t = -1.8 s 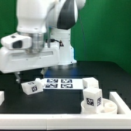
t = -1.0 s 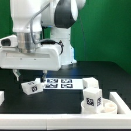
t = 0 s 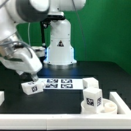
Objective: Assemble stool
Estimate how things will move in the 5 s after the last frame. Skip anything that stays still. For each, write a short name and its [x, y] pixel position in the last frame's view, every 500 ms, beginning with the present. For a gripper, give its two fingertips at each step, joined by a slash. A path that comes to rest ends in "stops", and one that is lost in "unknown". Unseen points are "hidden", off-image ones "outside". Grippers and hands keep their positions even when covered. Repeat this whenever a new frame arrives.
white stool leg: [33, 87] [33, 87] [33, 87] [35, 85] [39, 80] [43, 71] [52, 63] [67, 56] [84, 55] [104, 63] [107, 74]
gripper: [24, 78]/[34, 80] [26, 79]/[35, 82] [27, 84]/[35, 88] [29, 86]/[34, 89] [32, 80]/[37, 81] [34, 78]/[39, 79] [42, 66]/[50, 66] [54, 55]/[63, 55] [78, 52]/[88, 51] [98, 57]/[110, 57] [102, 68]/[116, 68]

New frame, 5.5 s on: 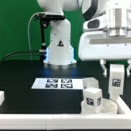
white stool leg: [116, 81] [116, 85] [113, 90] [115, 93] [114, 93] [115, 94] stops
white stool leg: [93, 101] [93, 101] [96, 101] [97, 100] [96, 100] [96, 101] [96, 101] stops
white stool leg: [91, 89] [91, 89] [91, 89] [94, 89] [94, 89] [94, 89] [93, 89] [93, 89] [93, 89] [94, 89] [95, 89]
round white stool seat: [99, 108] [99, 108] [100, 109] [102, 109] stops
gripper: [110, 76]/[123, 76] [110, 80]/[123, 80] [108, 85]/[120, 86] [109, 88]/[122, 88] [109, 88]/[121, 88] [103, 88]/[127, 88] [104, 83]/[129, 84] [102, 81]/[126, 83] [107, 82]/[129, 85] [108, 86]/[129, 89] [113, 86]/[123, 89]

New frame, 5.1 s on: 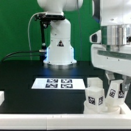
white stool leg: [116, 95] [117, 95] [117, 96] [117, 96] [117, 96] [117, 96] [117, 96] [117, 96] [117, 96] [116, 97] [113, 97]
gripper: [114, 86]/[123, 89] [120, 87]/[119, 91] [118, 82]/[123, 87] [115, 78]/outside [112, 82]/outside [112, 82]/outside [114, 85]/[130, 81] [113, 91]/[125, 86] [115, 91]/[124, 89] [109, 91]/[122, 91] [108, 91]/[120, 92]

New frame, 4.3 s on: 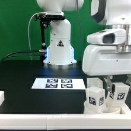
white stool leg: [117, 96] [114, 97] [113, 97] [111, 97] stops
white stool leg: [96, 100] [95, 100] [94, 100] [93, 99] [91, 99] [91, 99] [91, 99] [91, 99] [91, 99] [91, 99] [89, 99]
white stool leg: [95, 89] [95, 89] [97, 89] [98, 90] [100, 90] [100, 90] [99, 90] stops
gripper: [113, 91]/[125, 90] [108, 91]/[121, 92] [107, 90]/[115, 93] [109, 90]/[112, 93] [111, 90]/[112, 94] [109, 82]/[124, 86] [104, 80]/[128, 81] [99, 83]/[124, 80] [108, 86]/[122, 81] [106, 96]/[119, 90] [108, 96]/[116, 93]

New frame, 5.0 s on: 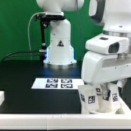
white stool leg: [111, 98] [113, 97] [115, 97] [117, 98] stops
white stool leg: [98, 90] [100, 90] [101, 89] [101, 90] [100, 90] stops
gripper: [108, 96]/[116, 93] [108, 93]/[120, 94] [109, 93]/[121, 96] [113, 93]/[118, 97] [112, 92]/[119, 99] [107, 86]/[130, 88] [106, 86]/outside [105, 88]/[127, 84] [116, 89]/[125, 81] [120, 96]/[119, 88] [121, 100]/[118, 93]

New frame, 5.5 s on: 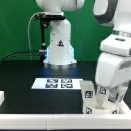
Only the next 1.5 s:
white stool leg: [114, 98] [111, 99] [102, 98] [96, 98]
white stool leg: [89, 95] [87, 93] [88, 90] [91, 88]
white stool leg: [103, 90] [105, 90] [113, 92] [115, 95]
gripper: [114, 99]/[119, 96] [107, 98]/[118, 97] [94, 96]/[107, 99] [91, 95]/[102, 99]

